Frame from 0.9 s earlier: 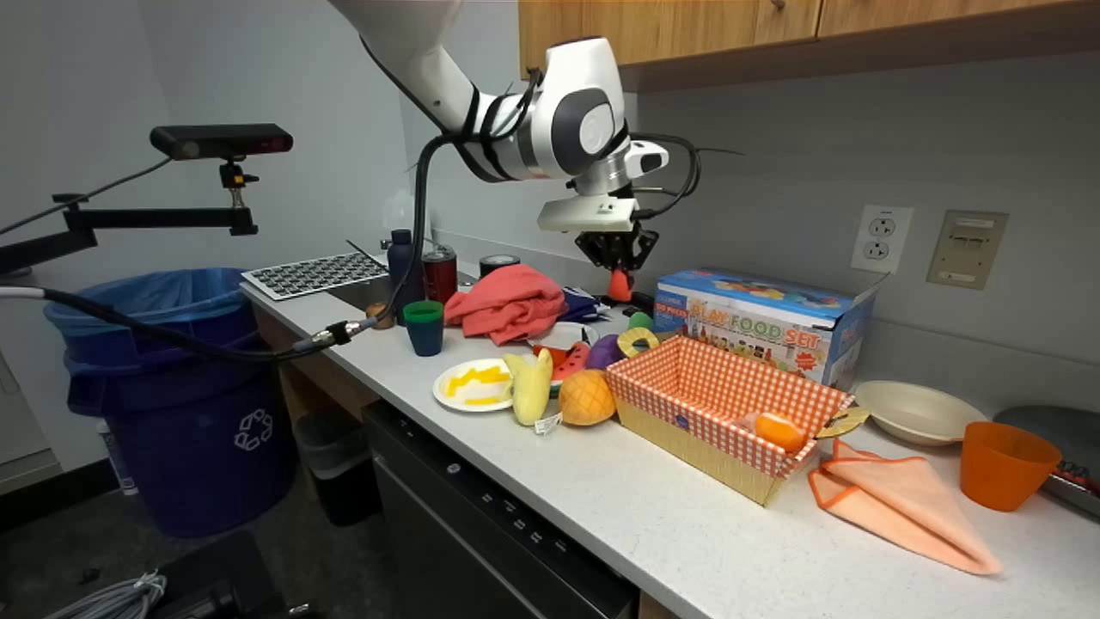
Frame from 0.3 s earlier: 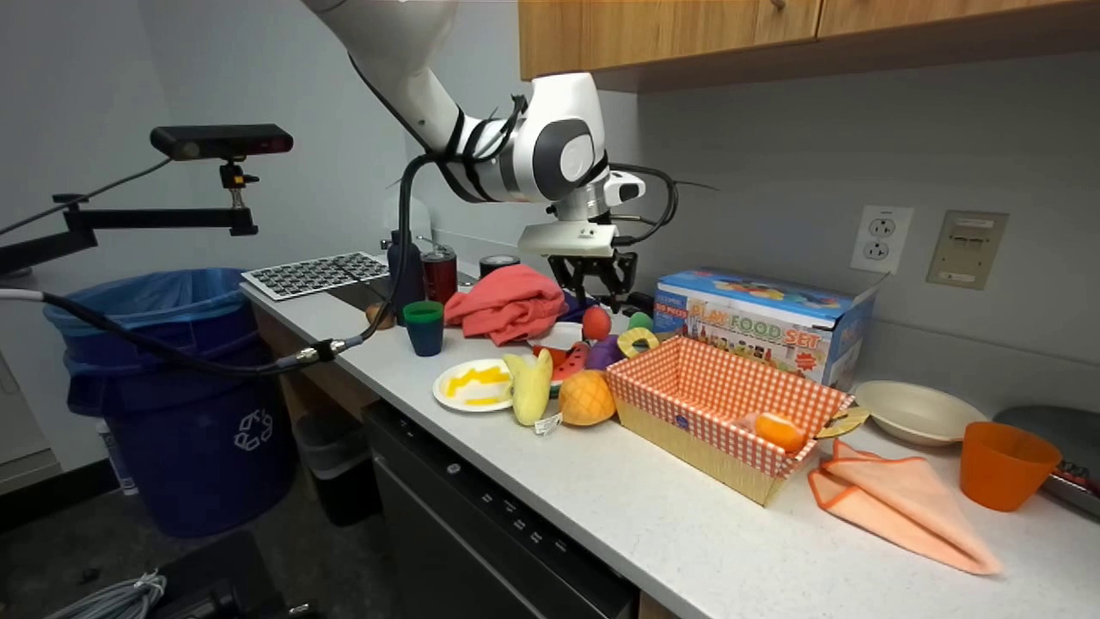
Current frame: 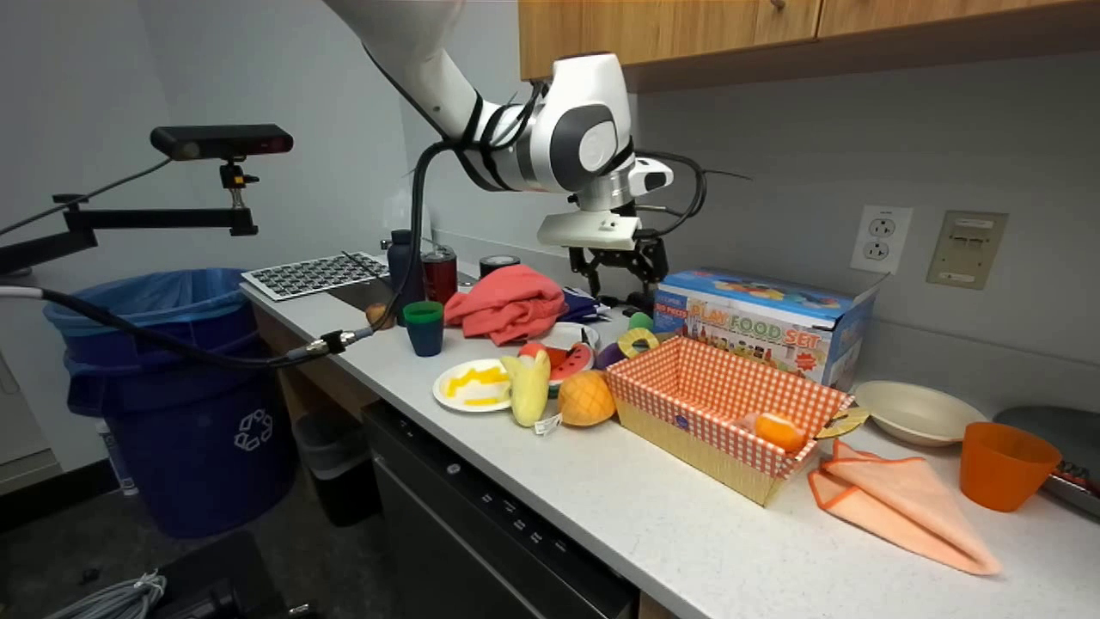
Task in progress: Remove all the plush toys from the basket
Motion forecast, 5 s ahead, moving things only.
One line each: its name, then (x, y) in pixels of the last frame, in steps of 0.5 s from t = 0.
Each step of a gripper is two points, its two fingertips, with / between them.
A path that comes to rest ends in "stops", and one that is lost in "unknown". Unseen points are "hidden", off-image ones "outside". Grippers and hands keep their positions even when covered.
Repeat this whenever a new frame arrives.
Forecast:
red strawberry plush: (531, 358) (497, 377) stops
small orange plush fruit: (777, 433) (777, 433) (777, 433) (777, 433) (777, 435) (766, 402) (744, 364) (669, 338) (612, 323) (605, 341) (598, 360)
gripper: (649, 300)/(601, 294) (732, 325)/(674, 315) (764, 387)/(706, 373) (797, 415)/(738, 398) (802, 442)/(746, 423) (785, 426)/(759, 417) (755, 362)/(746, 360) (677, 307)/(669, 306) (614, 330)/(598, 329) (624, 335)/(580, 329) (622, 309)/(570, 302)

